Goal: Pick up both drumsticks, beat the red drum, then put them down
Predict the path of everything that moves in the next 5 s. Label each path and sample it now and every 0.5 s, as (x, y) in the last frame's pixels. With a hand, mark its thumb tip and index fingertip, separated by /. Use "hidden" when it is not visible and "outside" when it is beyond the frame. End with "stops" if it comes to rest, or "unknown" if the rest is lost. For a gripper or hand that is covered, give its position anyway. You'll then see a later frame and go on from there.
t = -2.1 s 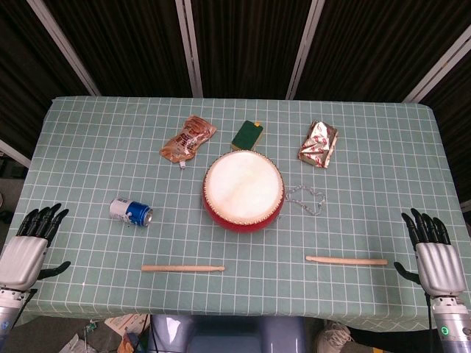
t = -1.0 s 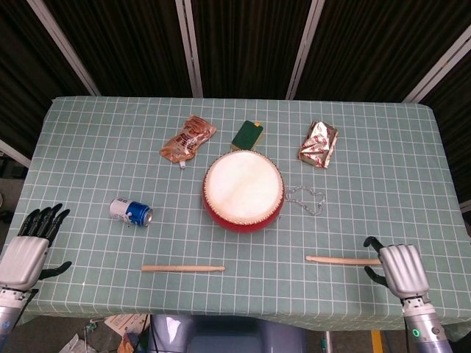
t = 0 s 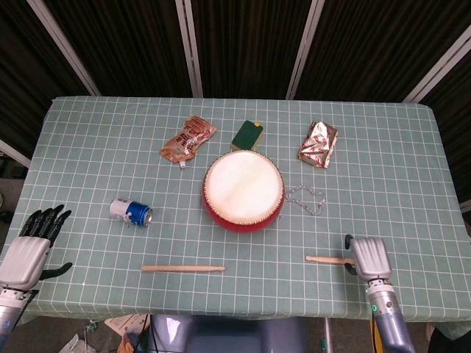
wooden drumstick: (347, 260) (347, 260) (347, 260) (347, 260) (347, 260) (343, 254) (343, 242) (354, 234) (358, 233) stops
left robot hand: (72, 264)/(71, 211) (72, 264)/(71, 211) (72, 264)/(71, 211) (72, 264)/(71, 211) (72, 264)/(71, 211) (72, 264)/(71, 211) (74, 265)/(73, 211) (92, 265)/(92, 228) (124, 269)/(127, 257) (145, 272)/(146, 260) (153, 269)/(155, 258)
right robot hand: (346, 264)/(347, 248) (352, 261)/(355, 247) (363, 264)/(367, 251) (366, 265)/(369, 254) (365, 264)/(367, 255) (362, 259)/(364, 252) (365, 249)/(367, 241) (378, 244)/(380, 236) (382, 244)/(384, 236) stops

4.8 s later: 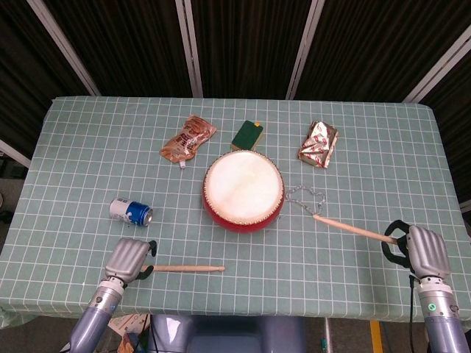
wooden drumstick: (361, 232) (361, 232) (361, 232) (361, 232) (357, 231) (349, 217) (335, 198) (313, 186) (294, 173) (294, 180) (306, 171)
wooden drumstick: (183, 268) (183, 268) (183, 268) (185, 265) (176, 238) (181, 205) (192, 180) (197, 171) (195, 164) (183, 161) (185, 164)
left robot hand: (152, 267)/(153, 255) (155, 272)/(157, 262) (155, 271)/(155, 264) (158, 266)/(157, 259) (144, 240)/(144, 232) (148, 207)/(148, 198) (159, 180)/(159, 172) (163, 170)/(163, 162) (161, 163)/(161, 155) (151, 161)/(151, 153) (153, 164)/(153, 156)
right robot hand: (383, 243)/(386, 235) (384, 243)/(386, 235) (384, 243)/(386, 235) (384, 243)/(386, 235) (380, 242)/(383, 235) (373, 226)/(376, 219) (359, 207)/(361, 200) (337, 194)/(339, 186) (319, 181)/(321, 173) (317, 186)/(318, 179) (329, 179)/(331, 171)

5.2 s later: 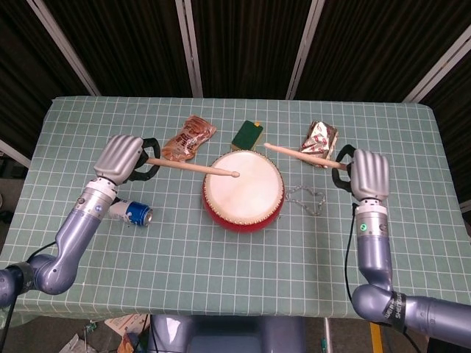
wooden drumstick: (311, 159) (341, 160) (351, 162) (347, 162) (329, 161) (296, 181) (302, 193) (320, 173) (340, 172) (349, 175) (349, 181)
wooden drumstick: (191, 167) (218, 166) (204, 185) (200, 182) (198, 144) (180, 139) (179, 148) (198, 154) (219, 157) (188, 187) (193, 189)
left robot hand: (157, 165)/(157, 157) (184, 164)/(184, 156) (175, 180)/(176, 174) (169, 179)/(170, 173) (163, 147)/(163, 138) (148, 144)/(147, 135) (148, 152)/(148, 143) (165, 155)/(165, 146) (187, 157)/(187, 149) (163, 186)/(164, 179) (163, 185)/(164, 178)
right robot hand: (335, 169)/(337, 161) (362, 173)/(365, 165) (372, 175)/(375, 167) (370, 175)/(373, 167) (352, 172)/(354, 164) (319, 186)/(319, 178) (321, 191)/(321, 183) (345, 180)/(346, 172) (366, 182)/(368, 174) (372, 185)/(375, 176) (373, 191)/(375, 183)

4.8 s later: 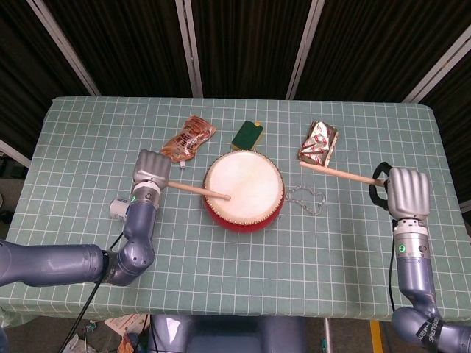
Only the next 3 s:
wooden drumstick: (349, 176) (350, 190) (351, 232) (353, 248) (350, 258) (351, 258) (349, 271)
wooden drumstick: (191, 189) (195, 189) (174, 229) (181, 249) (185, 249) (191, 252) (191, 252)
left robot hand: (164, 185)/(166, 178) (161, 185)/(163, 177) (142, 228)/(144, 220) (150, 247)/(151, 240) (156, 249)/(157, 242) (163, 257)/(166, 238) (160, 263)/(171, 225)
right robot hand: (372, 185)/(374, 177) (374, 199)/(376, 190) (375, 238)/(375, 231) (377, 253)/(378, 246) (374, 262)/(374, 254) (375, 263)/(374, 253) (380, 265)/(375, 231)

